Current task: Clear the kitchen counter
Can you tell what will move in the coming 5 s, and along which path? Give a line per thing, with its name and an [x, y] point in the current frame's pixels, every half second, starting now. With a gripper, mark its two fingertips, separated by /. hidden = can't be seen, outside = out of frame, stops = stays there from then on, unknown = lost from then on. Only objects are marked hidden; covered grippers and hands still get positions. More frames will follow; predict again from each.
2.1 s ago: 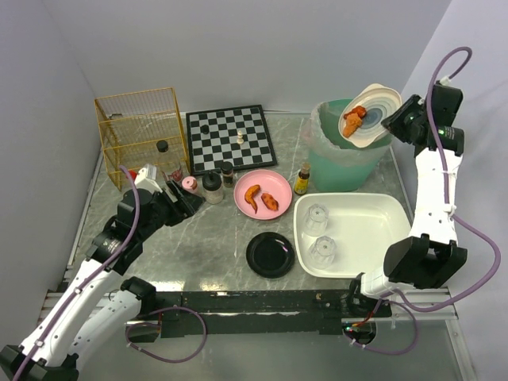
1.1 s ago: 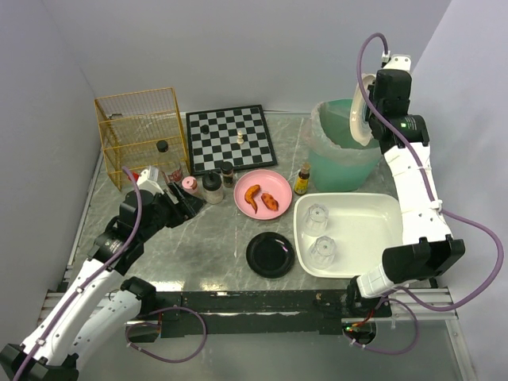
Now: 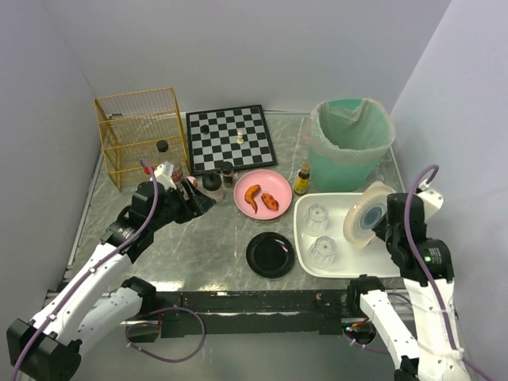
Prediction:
beige plate with blue centre: [369, 215] [366, 236] [366, 231] stops
pink plate: [263, 194] [263, 194] [263, 194] [263, 194] [263, 194] [263, 194] [263, 194] [263, 194] [264, 196] [265, 200] [262, 207]
curved chicken wing: [252, 197] [252, 197] [252, 197] [252, 197] [252, 197] [252, 197] [252, 197] [252, 197] [253, 199] [256, 202] [253, 209]
oval spotted chicken piece: [270, 202] [270, 202] [270, 202] [270, 202] [270, 202] [270, 202] [270, 202] [270, 202] [270, 206] [271, 213] [266, 221]
robot's left gripper: [199, 207]/[215, 201] [201, 205]/[217, 200] [202, 205]/[217, 200] [202, 209]/[217, 204] [202, 210]/[217, 205] [206, 218]/[223, 213] [225, 227]/[242, 221] [232, 216]/[246, 209] [241, 207]/[246, 205] [243, 207]/[243, 207] [236, 216]/[236, 216]
robot's right gripper: [382, 221]/[389, 226] [378, 240]/[384, 246] [377, 235]/[380, 242] [366, 238]/[372, 259] [374, 233]/[381, 257] [394, 216]/[403, 241] [387, 192]/[400, 213] [382, 194]/[395, 212] [380, 193]/[392, 212] [378, 195]/[390, 213] [375, 194]/[387, 212]

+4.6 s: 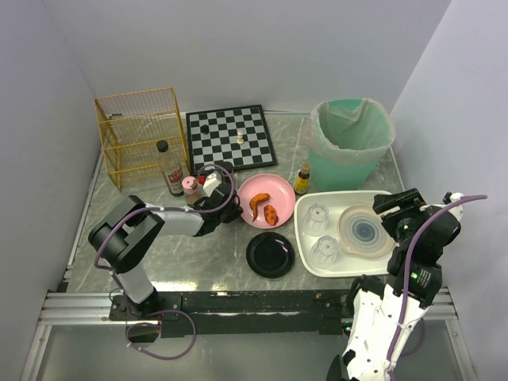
pink plate: [266, 201] [260, 210] [255, 218] [250, 226] [254, 222] [258, 218] [261, 217] [265, 213] [303, 155] [349, 123] [369, 117]
curved chicken wing: [257, 203] [251, 211] [246, 219] [241, 226] [245, 221] [249, 217] [251, 215] [255, 210] [292, 150] [339, 118] [359, 114]
oval spotted chicken piece: [271, 215] [264, 224] [258, 233] [251, 242] [254, 238] [258, 236] [260, 234] [262, 230] [291, 171] [331, 134] [350, 127]
robot's left gripper: [241, 209]/[241, 209] [234, 217]/[234, 217] [228, 223]/[228, 223] [221, 230]/[221, 230] [224, 221]/[224, 221] [230, 218]/[230, 218] [231, 217]/[231, 217] [222, 212]/[240, 207] [208, 201]/[228, 195] [209, 202]/[229, 196] [212, 202]/[231, 197]
robot's right gripper: [377, 195]/[389, 213] [373, 194]/[386, 211] [356, 191]/[368, 202] [298, 203]/[317, 208] [285, 216]/[300, 218] [276, 218]/[285, 219] [276, 213]/[279, 214] [279, 212]/[282, 213] [320, 159]/[322, 162] [366, 130]/[368, 135] [385, 126]/[388, 131]

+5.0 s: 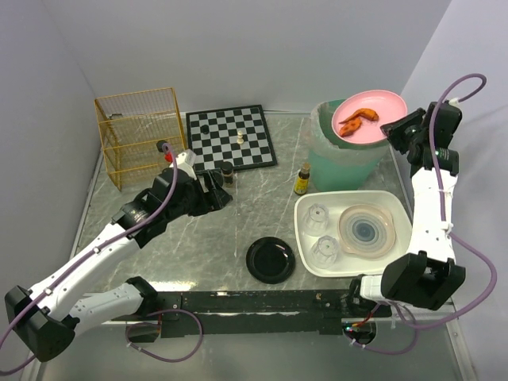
pink plate: [369, 117] [366, 117] [358, 111] [355, 103] [366, 114] [374, 157] [372, 214] [368, 228] stops
curved chicken wing: [360, 114] [349, 114] [340, 118] hidden hidden hidden hidden hidden hidden hidden hidden
robot's left gripper: [212, 202]/[231, 197] [213, 201]/[232, 197] [212, 202]/[231, 198] [214, 203]/[232, 199] [215, 203]/[232, 200] [218, 204]/[235, 200] [223, 206]/[240, 203] [223, 206]/[240, 203] [223, 206]/[239, 204] [222, 208]/[239, 206] [221, 211]/[240, 208]
robot's right gripper: [383, 126]/[386, 131] [385, 125]/[389, 129] [370, 112]/[376, 113] [368, 99]/[375, 99] [376, 104]/[382, 104] [393, 180]/[397, 184] [381, 244]/[384, 249] [377, 243]/[379, 248] [378, 237]/[379, 242] [370, 228]/[378, 255] [389, 226]/[395, 257]

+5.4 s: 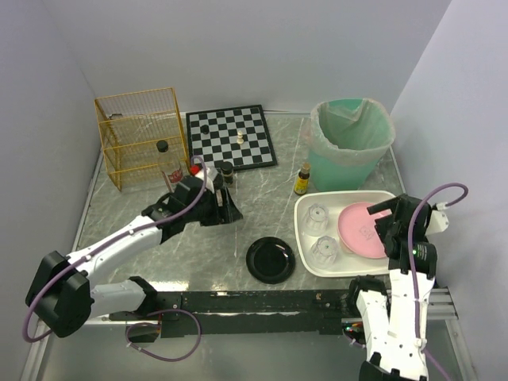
small black plate: [271, 260] [271, 260] [271, 260] [271, 260] [271, 260] [271, 260] [261, 254] [253, 236] [255, 223] [259, 218] [263, 214]
robot's left gripper: [224, 218]/[242, 216] [228, 233]/[246, 232] [233, 240]/[248, 239] [241, 249]/[253, 250] [251, 249]/[257, 249] [254, 249]/[254, 249] [237, 242]/[238, 242] [233, 226]/[234, 226] [234, 213]/[235, 213] [237, 207]/[238, 207] [242, 204]/[242, 204]
robot's right gripper: [374, 210]/[387, 238] [353, 193]/[372, 212] [344, 194]/[361, 211] [344, 194]/[362, 210] [344, 194]/[362, 210] [344, 194]/[362, 211] [332, 181]/[353, 193] [287, 196]/[307, 198] [281, 211]/[297, 211] [274, 215]/[285, 215] [274, 215]/[277, 216]

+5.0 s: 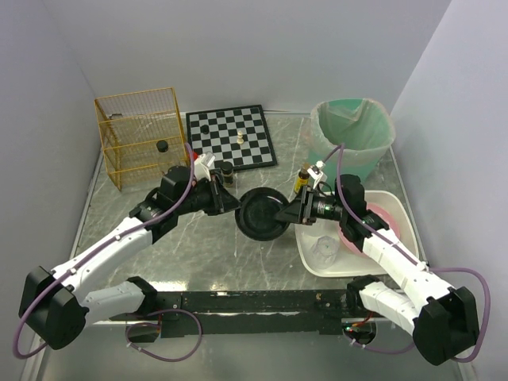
small black plate: [263, 214] [267, 210] [308, 199] [335, 204] [353, 215] [366, 222] [373, 225] [371, 224] [366, 225] stops
robot's left gripper: [241, 204]/[242, 204] [240, 202]/[247, 202] [236, 203]/[246, 202] [235, 204]/[244, 203] [236, 205]/[245, 205] [236, 206]/[245, 206] [236, 207]/[244, 207] [236, 209]/[245, 209] [236, 209]/[245, 209] [236, 209]/[245, 209] [228, 208]/[242, 208]
robot's right gripper: [274, 216]/[278, 217] [279, 211]/[280, 211] [319, 205]/[320, 206] [345, 211]/[346, 213] [360, 226]/[361, 229] [372, 236]/[373, 239] [376, 234]/[377, 237] [373, 234]/[374, 237] [365, 224]/[373, 250] [373, 227]/[382, 254] [380, 220]/[393, 247]

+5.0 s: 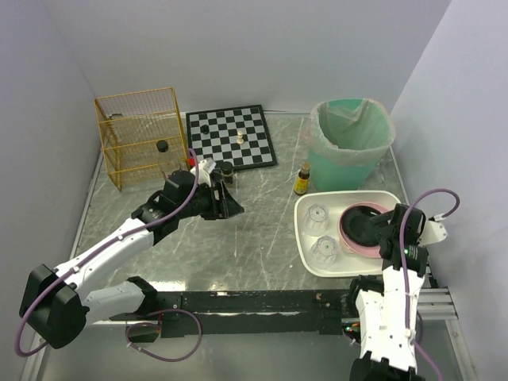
clear bottle with red label: [171, 169] [171, 169] [171, 169] [171, 169] [171, 169] [171, 169] [171, 169] [172, 168] [167, 161] [154, 122] [157, 114]
robot's left gripper: [229, 210]/[243, 209] [218, 193]/[235, 192] [174, 172]/[195, 166] [153, 170]/[180, 161] [154, 173]/[180, 162] [156, 173]/[182, 162] [158, 169]/[179, 161] [159, 168]/[178, 161] [155, 164]/[174, 158] [139, 114]/[161, 108] [141, 104]/[162, 99]
robot's right gripper: [379, 223]/[392, 251] [347, 204]/[369, 225] [309, 209]/[336, 221] [299, 208]/[326, 218] stops

